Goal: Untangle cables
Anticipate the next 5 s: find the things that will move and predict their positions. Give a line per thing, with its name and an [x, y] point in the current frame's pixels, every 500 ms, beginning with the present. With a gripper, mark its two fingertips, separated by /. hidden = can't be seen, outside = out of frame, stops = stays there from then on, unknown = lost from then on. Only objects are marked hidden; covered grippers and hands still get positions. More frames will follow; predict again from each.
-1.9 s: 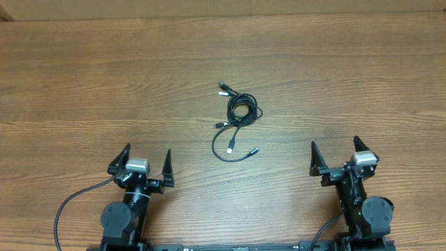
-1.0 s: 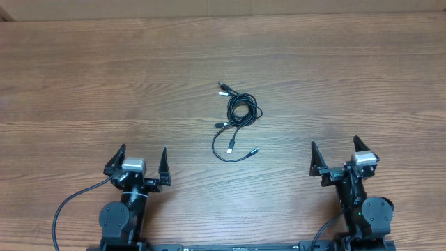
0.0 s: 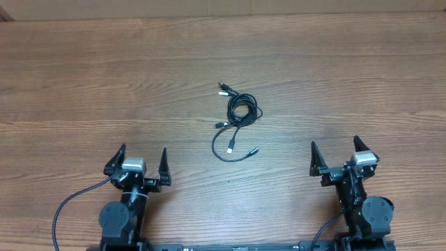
robot's left gripper: [126, 146]/[164, 149] [125, 147]/[162, 148] [124, 140]/[161, 139] [137, 117]/[172, 117] [141, 121]/[174, 120] [141, 119]/[174, 118] [135, 102]/[169, 98] [152, 106]/[186, 104] [155, 109]/[188, 107] [169, 94]/[202, 95] [178, 81]/[212, 85]
robot's right gripper: [315, 143]/[354, 138] [315, 143]/[354, 138] [315, 142]/[354, 137] [316, 142]/[354, 137] [316, 142]/[354, 137] [316, 142]/[354, 137] [316, 142]/[354, 137] [316, 142]/[354, 137] [316, 143]/[355, 138] [320, 144]/[358, 144] [319, 125]/[358, 127]

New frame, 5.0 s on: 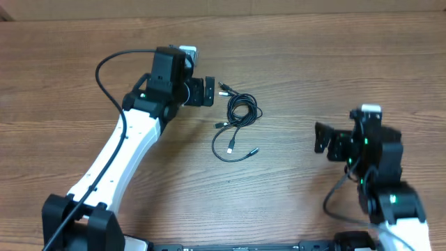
tangled black cable bundle: [240, 119] [240, 119] [240, 119] [245, 123] [251, 127] [256, 130] [259, 131] [262, 133] [265, 134] [266, 135] [271, 137]
robot's left gripper: [178, 82]/[212, 85] [184, 72]/[217, 79] [212, 73]/[241, 85] [228, 99]/[243, 113] [232, 108]/[234, 110] [248, 117]/[248, 117] [253, 120]/[253, 120] [252, 121]/[252, 121] [252, 123]/[252, 123] stops
robot's right gripper: [320, 127]/[358, 128] [311, 112]/[348, 113] [308, 112]/[344, 113] [308, 112]/[344, 113] [304, 114]/[340, 114] [287, 125]/[305, 126] [271, 124]/[282, 123] [271, 129]/[277, 128] [269, 128]/[276, 127] [270, 132]/[276, 131] [286, 139]/[286, 139]

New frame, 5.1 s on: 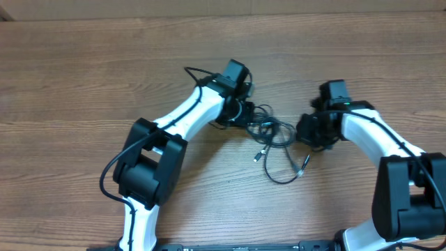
tangled black cable bundle: [272, 137] [260, 130] [261, 132] [260, 133] [259, 133] [259, 133] [259, 133] [261, 134] [264, 129] [259, 127] [259, 127]
robot's left gripper: [247, 123]/[247, 123] [240, 119]/[240, 119] [246, 121]/[246, 121] [246, 121]/[246, 121] [248, 122]/[248, 122] [248, 122]/[248, 122] [248, 122]/[248, 122] [248, 122]/[248, 122] [234, 119]/[234, 119] stops
robot's right gripper: [300, 141]/[300, 141] [279, 120]/[293, 120] [276, 125]/[289, 123] [263, 134]/[273, 130] [269, 133]/[272, 132] [268, 132]/[272, 131] [268, 130]/[272, 129] [273, 131]/[273, 131] [311, 143]/[311, 144] [308, 135]/[328, 142] [276, 109]/[290, 107]

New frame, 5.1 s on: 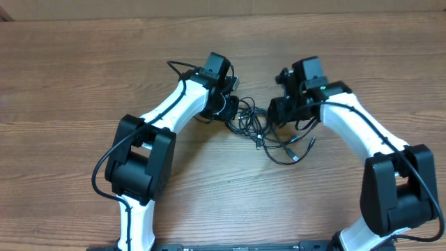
robot's right gripper: [272, 115]/[285, 112] [272, 120]/[277, 119] [273, 120]/[276, 119] [303, 133]/[303, 133] [273, 121]/[283, 120] [264, 126]/[273, 124] [265, 124]/[270, 123] [269, 122]/[277, 120] [270, 122]/[273, 121] [276, 122]/[276, 122] [280, 120]/[291, 121]

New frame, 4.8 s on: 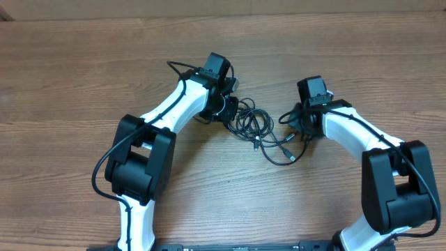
tangled black cable bundle: [256, 129] [256, 129] [260, 128] [270, 127] [274, 126] [277, 128] [278, 128] [270, 126] [257, 123] [254, 123] [252, 123]
robot's left gripper: [230, 118]/[230, 118] [230, 118]/[230, 118] [230, 118]/[230, 118] [231, 118]/[231, 118] [235, 115]/[239, 116] [251, 113]/[265, 116] [254, 113]/[264, 115] [254, 117]/[254, 117] [236, 105]/[236, 105] [246, 109]/[246, 109] [246, 109]/[246, 109]
robot's right gripper: [300, 122]/[305, 124] [265, 118]/[278, 116] [271, 124]/[277, 123] [302, 128]/[302, 128] [312, 137]/[312, 137] [289, 140]/[289, 140] [288, 141]/[288, 141] [296, 144]/[296, 144] [296, 136]/[305, 139] [271, 117]/[285, 112] [272, 129]/[278, 127]

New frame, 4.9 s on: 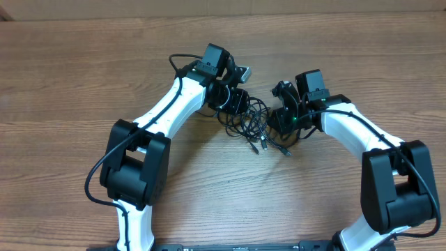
tangled black cable bundle: [252, 123] [252, 123] [263, 121] [253, 109] [245, 97] [244, 92] [246, 91] [237, 94] [225, 97] [212, 101] [194, 109]
robot's left gripper: [246, 109]/[246, 109] [246, 109]/[246, 109] [246, 111]/[247, 111] [224, 102]/[224, 102] [239, 88]/[239, 88] [243, 86]/[244, 86] [248, 87]/[248, 87] [263, 88]/[263, 88] [264, 87]/[264, 87] [204, 91]/[204, 91] [181, 94]/[197, 93]
robot's right gripper: [272, 125]/[278, 122] [275, 127]/[275, 127] [316, 142]/[316, 142] [309, 82]/[309, 82] [272, 102]/[282, 102] [254, 105]/[268, 104] [259, 95]/[267, 102] [254, 100]/[259, 104] [246, 92]/[249, 95] [248, 108]/[248, 108] [250, 111]/[256, 115]

